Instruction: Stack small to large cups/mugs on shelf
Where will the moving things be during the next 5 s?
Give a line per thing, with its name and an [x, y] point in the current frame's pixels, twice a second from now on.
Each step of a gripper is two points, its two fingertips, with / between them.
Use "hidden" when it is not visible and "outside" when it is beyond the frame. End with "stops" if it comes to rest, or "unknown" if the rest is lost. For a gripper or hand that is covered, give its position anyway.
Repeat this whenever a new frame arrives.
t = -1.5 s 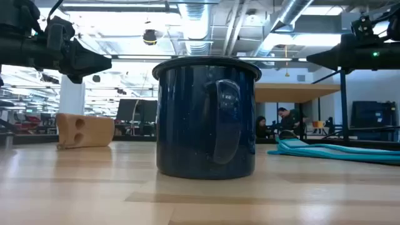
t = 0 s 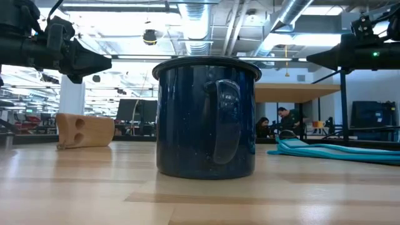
robot's left gripper: [111, 66]/[110, 63] [111, 66]/[110, 63] [111, 66]/[110, 63] [111, 66]/[110, 63] [111, 66]/[110, 63] [111, 66]/[110, 63] [111, 66]/[110, 63] [111, 66]/[111, 64] [111, 67]/[111, 65] [111, 67]/[111, 65] [108, 49]/[105, 46]

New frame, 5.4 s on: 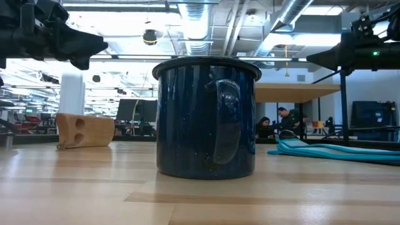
robot's left gripper: [106, 43]/[102, 39] [99, 26]/[93, 20] [100, 19]/[91, 12] [73, 21]/[61, 11] [10, 7]/outside outside outside outside outside outside [85, 115]/[85, 115]

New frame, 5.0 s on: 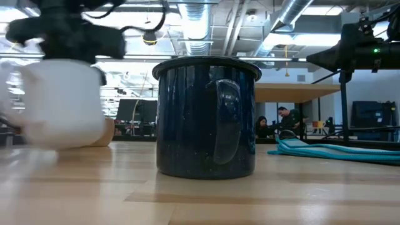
white mug: [57, 104] [162, 30] [182, 19] [187, 50] [191, 65] [194, 66] [195, 66] stops
robot's left gripper: [85, 115]/[85, 115] [167, 43]/[167, 43] [181, 27]/[181, 27] [186, 54]/[186, 54] [191, 74]/[191, 74] [191, 74]/[191, 74] [193, 74]/[193, 74] [192, 75]/[193, 74] [196, 74]/[197, 73] [195, 74]/[196, 73] [199, 59]/[200, 57]

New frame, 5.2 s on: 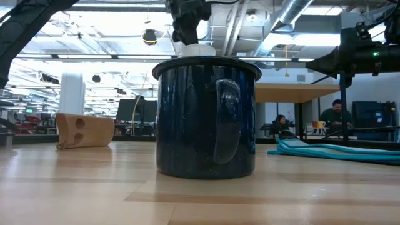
white mug: [198, 64] [198, 64] [198, 64] [193, 64] [189, 64] stops
wooden shelf with black frame: [252, 102] [252, 102] [251, 102] [247, 102] [242, 102] stops
robot's left gripper: [196, 52]/[197, 51] [189, 40]/[190, 39] outside outside outside [124, 29]/[123, 27] [122, 44]/[121, 42] [110, 39]/[108, 37] [108, 46]/[106, 44] [108, 46]/[106, 44] [108, 49]/[106, 47]
robot's right gripper: [305, 65]/[306, 66] [305, 66]/[306, 67] [305, 67]/[306, 68] [304, 67]/[304, 68] [309, 42]/[309, 43] outside/[325, 0] outside outside outside [234, 7]/[234, 10] outside

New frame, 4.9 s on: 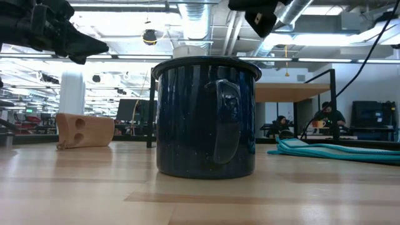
dark blue enamel mug: [206, 117] [206, 117] [206, 117] [206, 117] [206, 117] [206, 117] [206, 117] [206, 117] [214, 117] [224, 117] [222, 92]
robot's left gripper: [108, 48]/[106, 46] [107, 51]/[106, 49] [107, 51]/[106, 49] [106, 56]/[104, 54] [106, 56]/[104, 54] [106, 56]/[104, 55] stops
robot's right gripper: outside/[231, 6] outside/[227, 1] outside/[226, 7] outside/[225, 9] [228, 15]/[227, 37] [228, 38]/[228, 60] [218, 60]/[222, 77] [213, 65]/[217, 81] [217, 99]/[222, 110] [223, 106]/[223, 108] [217, 97]/[218, 99]

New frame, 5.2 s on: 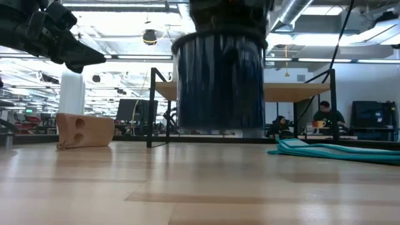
dark blue enamel mug: [220, 79] [231, 43] [233, 25] [233, 33] [237, 41] [242, 42] [242, 44] [242, 49] [243, 56] [241, 60] [240, 63]
robot's right gripper: [220, 77]/[221, 79] [229, 42]/[230, 43] [233, 25]/[234, 26] [236, 37]/[236, 38] [238, 40]/[239, 41] [244, 39]/[245, 41] [243, 43]/[244, 45] [247, 47]/[248, 48] [242, 53]/[243, 54] [242, 60]/[243, 61] [241, 59]/[242, 60]

